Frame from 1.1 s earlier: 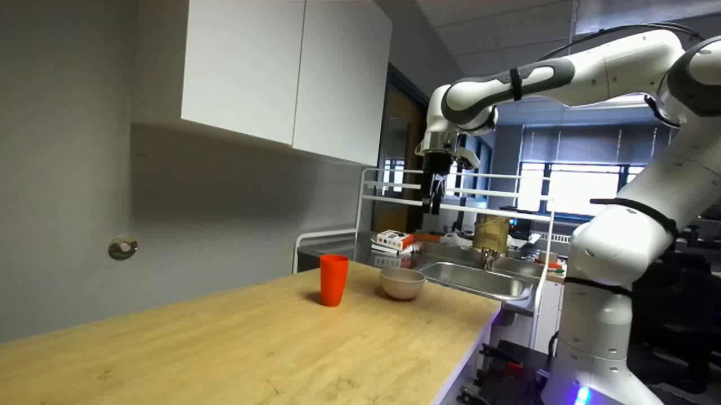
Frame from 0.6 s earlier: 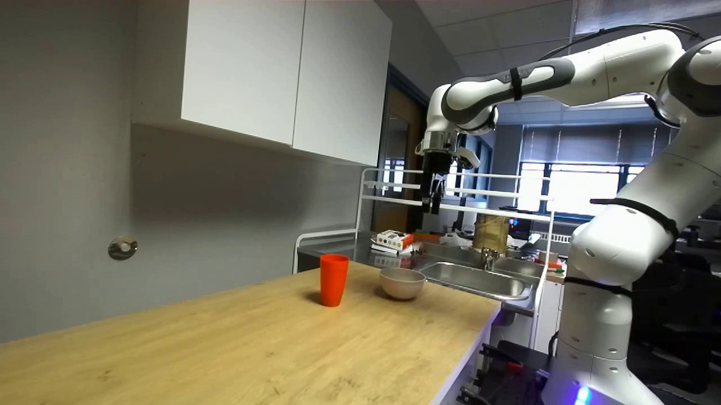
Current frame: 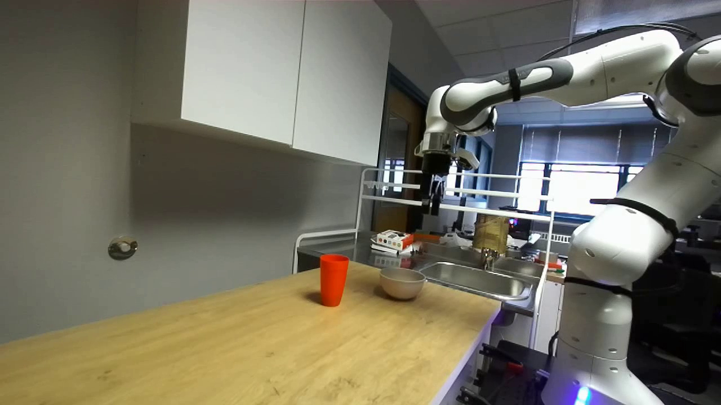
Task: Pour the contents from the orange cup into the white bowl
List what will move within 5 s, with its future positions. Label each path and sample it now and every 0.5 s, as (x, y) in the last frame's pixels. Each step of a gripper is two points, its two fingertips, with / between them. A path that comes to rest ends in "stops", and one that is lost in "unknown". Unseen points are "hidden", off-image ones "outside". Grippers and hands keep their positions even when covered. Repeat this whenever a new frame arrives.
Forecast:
orange cup: (333, 280) (333, 280) (333, 280) (333, 280) (333, 280) (333, 280) (330, 279) (330, 273) (338, 264) (346, 254) (357, 255)
gripper: (434, 215)/(425, 214) (412, 221)/(400, 220) (372, 229)/(355, 227) (348, 237)/(329, 235) (332, 251)/(311, 250) (330, 268)/(310, 269) (323, 271)/(316, 272) (320, 264)/(319, 264) (326, 248)/(326, 248) (343, 240)/(342, 239) (357, 244)/(356, 243)

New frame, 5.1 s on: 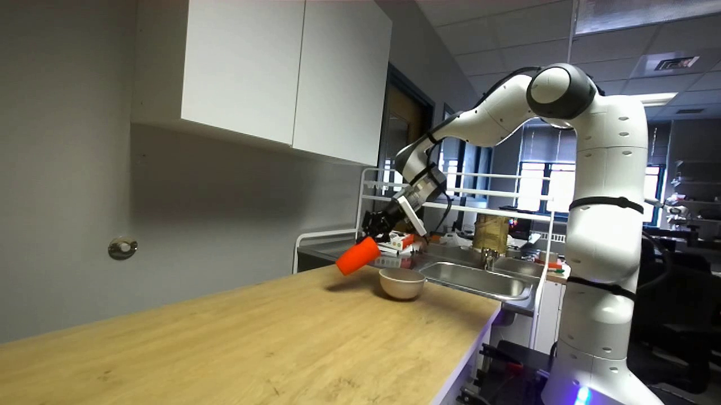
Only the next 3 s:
orange cup: (358, 255) (367, 258) (371, 247) (374, 239) (375, 236) stops
gripper: (358, 244)/(358, 244) (370, 248)/(369, 247) (376, 235)/(376, 234) (382, 230)/(382, 228) (382, 228)/(383, 227) stops

